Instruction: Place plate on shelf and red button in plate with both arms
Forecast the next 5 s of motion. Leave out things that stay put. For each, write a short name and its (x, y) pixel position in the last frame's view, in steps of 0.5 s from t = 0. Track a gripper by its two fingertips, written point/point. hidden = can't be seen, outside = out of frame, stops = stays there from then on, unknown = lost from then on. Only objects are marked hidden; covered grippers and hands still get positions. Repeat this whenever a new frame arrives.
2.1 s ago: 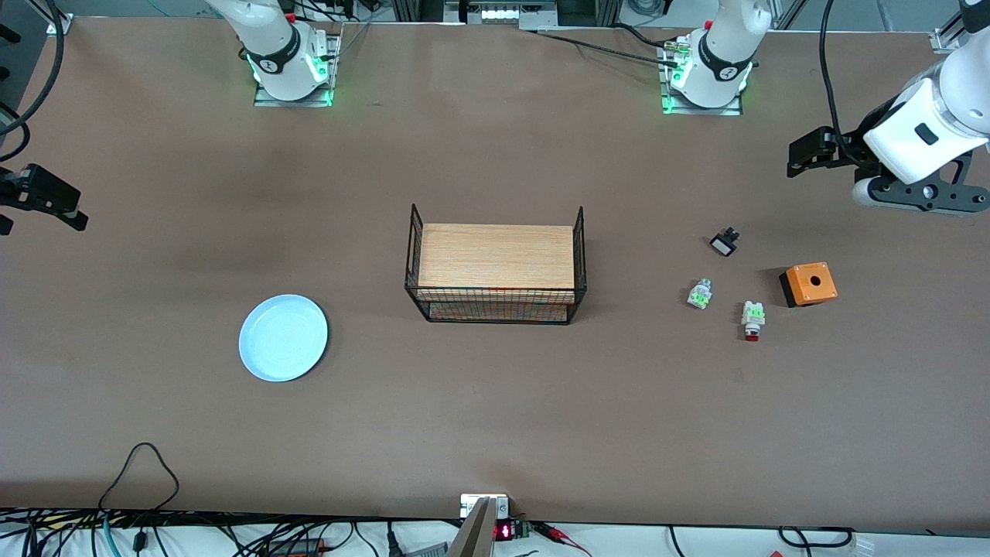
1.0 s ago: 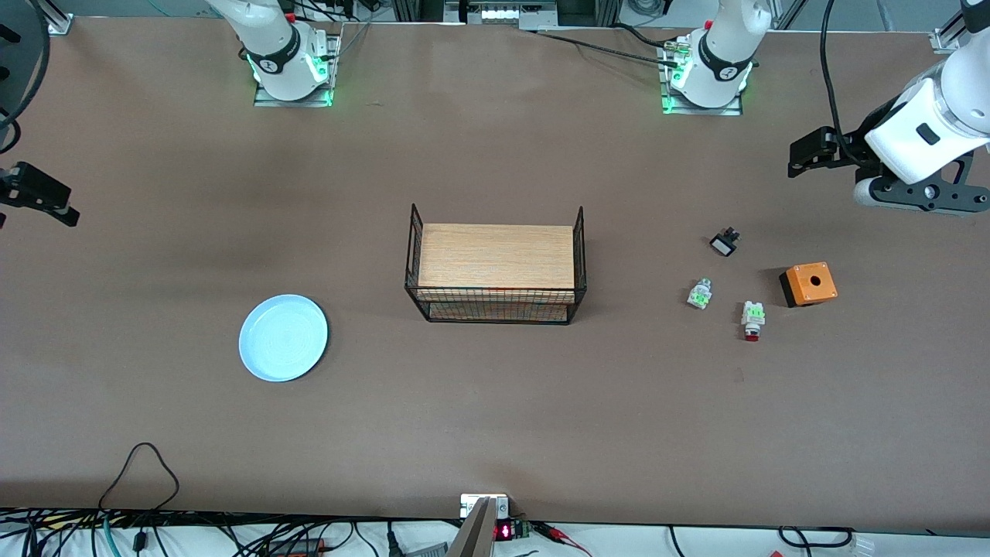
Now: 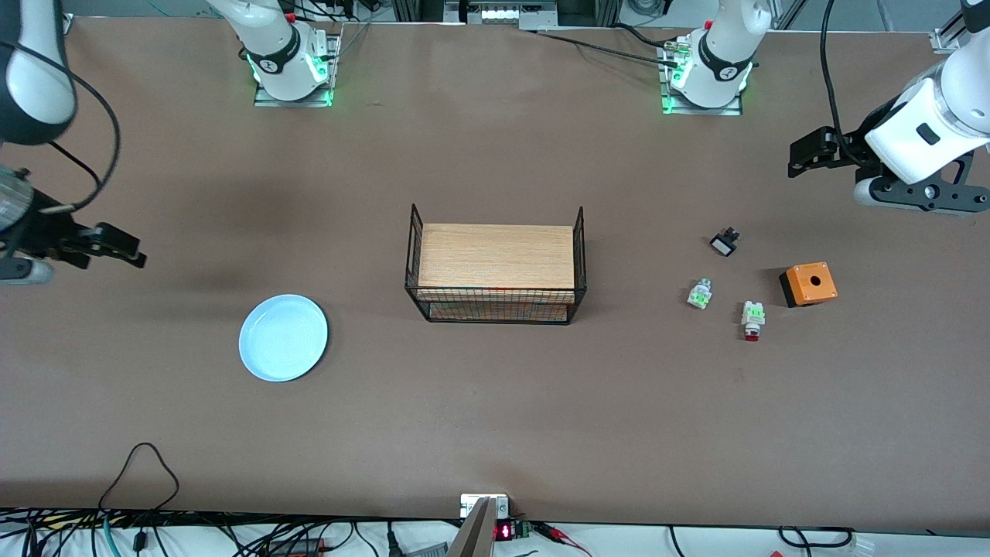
light blue plate: (283, 337) (283, 337) (283, 337) (283, 337) (283, 337) (283, 337) (283, 337) (283, 337) (286, 333) (286, 322) (282, 302)
robot's right gripper: (90, 264)/(141, 263) (127, 272)/(174, 272) (168, 290)/(210, 296) (188, 303)/(228, 310) (209, 318)/(247, 324) (223, 329)/(260, 335) (231, 336)/(266, 339) (222, 339)/(253, 339) (240, 337)/(245, 337) (246, 327)/(250, 327) (233, 304)/(237, 304)

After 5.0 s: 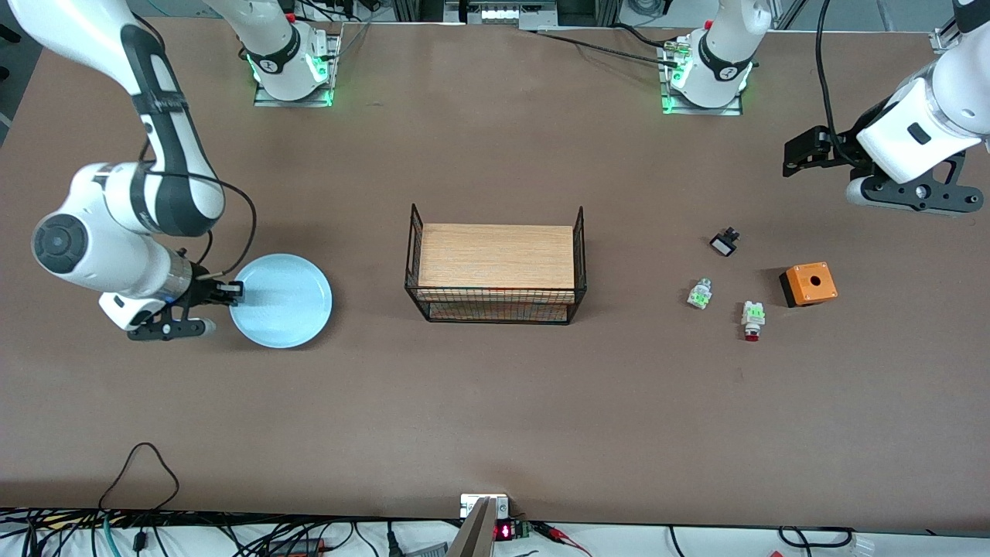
light blue plate: (282, 300) (260, 263) (234, 227) (257, 200) (330, 183) (408, 180) (479, 183) (501, 208) (497, 234) (495, 246) (498, 252)
robot's right gripper: (232, 302)/(235, 302) (206, 266)/(210, 266) (163, 224)/(168, 223) (188, 198)/(193, 198) (268, 164)/(273, 165) (353, 147)/(358, 148) (433, 156)/(437, 158) (463, 182)/(467, 184) (458, 205)/(462, 207) (451, 226)/(454, 228) (457, 229)/(460, 231)

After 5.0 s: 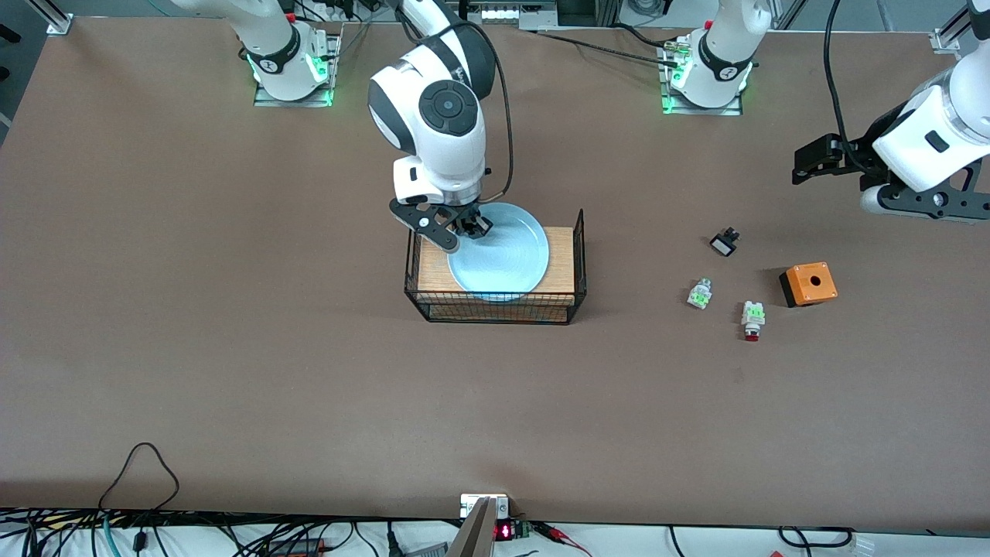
robot's left gripper: (796, 178)/(858, 185) (796, 178)/(858, 185) (797, 178)/(859, 185) (797, 178)/(859, 185) (797, 178)/(859, 185) (797, 178)/(859, 185) (797, 178)/(859, 185) (797, 178)/(859, 185) (794, 184)/(856, 190) (766, 268)/(818, 272) (738, 315)/(784, 319)
robot's right gripper: (457, 230)/(460, 232) (455, 236)/(459, 239) (449, 242)/(460, 250) (432, 233)/(464, 261) (423, 224)/(456, 257) (417, 219)/(449, 255) (396, 199)/(430, 239) (312, 191)/(364, 218) (168, 208)/(234, 214) (37, 213)/(110, 199) (32, 221)/(97, 202)

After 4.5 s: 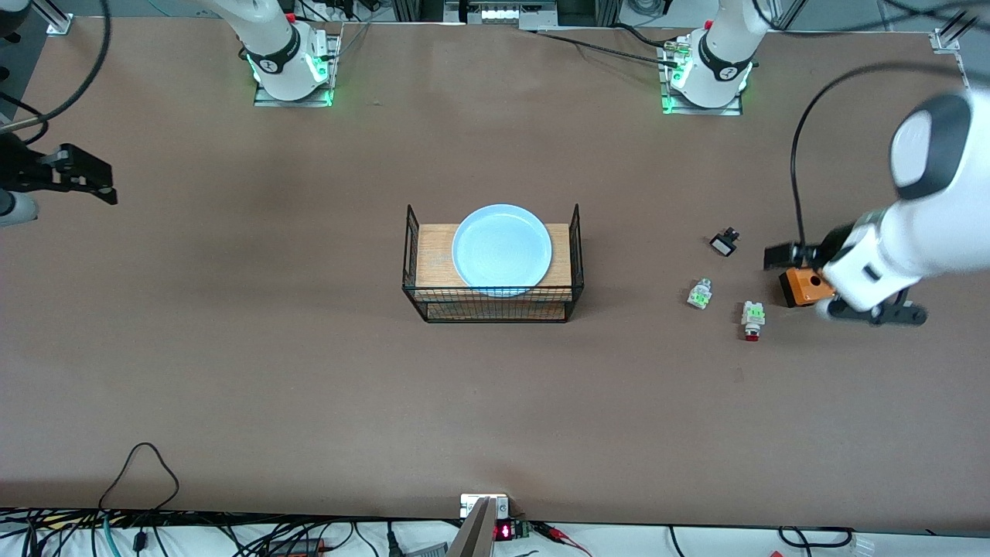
robot's left gripper: (767, 263)/(821, 267) (739, 314)/(786, 318) (745, 324)/(789, 333) (738, 323)/(779, 330) (732, 319)/(764, 324) (739, 322)/(757, 325) (755, 318)/(774, 322) (735, 300)/(757, 305) (639, 252)/(662, 257) (523, 188)/(546, 192) (495, 228)/(516, 231)
robot's right gripper: (39, 212)/(112, 198) (34, 219)/(99, 202) (19, 216)/(93, 202) (5, 211)/(74, 206) (15, 230)/(83, 224) (9, 228)/(76, 223) (11, 222)/(78, 217) stops

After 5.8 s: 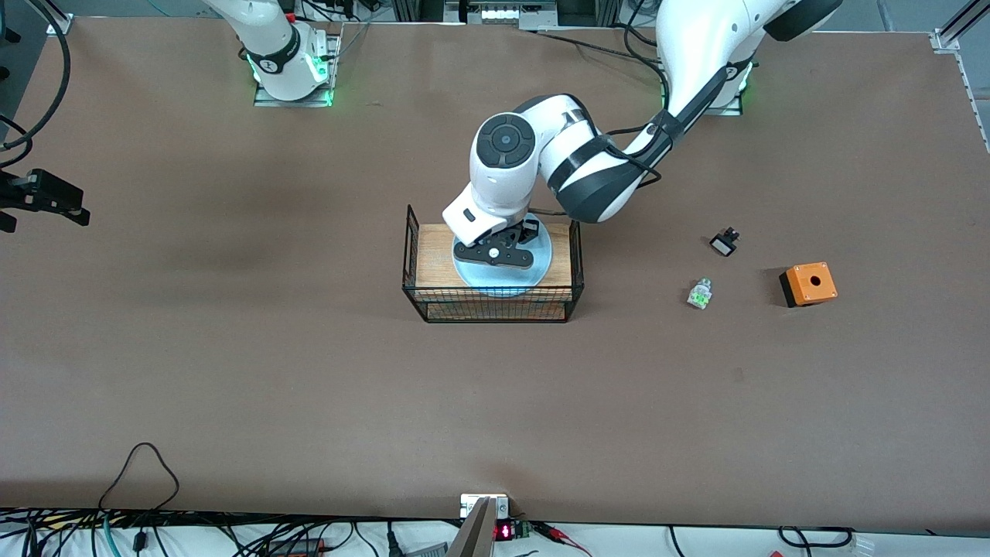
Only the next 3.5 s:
robot's left gripper: (486, 240)/(506, 243) (479, 241)/(515, 245) (495, 225)/(547, 228) (594, 211)/(654, 208) (731, 215)/(795, 222) (847, 189)/(912, 191) (836, 197)/(899, 199) (824, 194)/(888, 196)

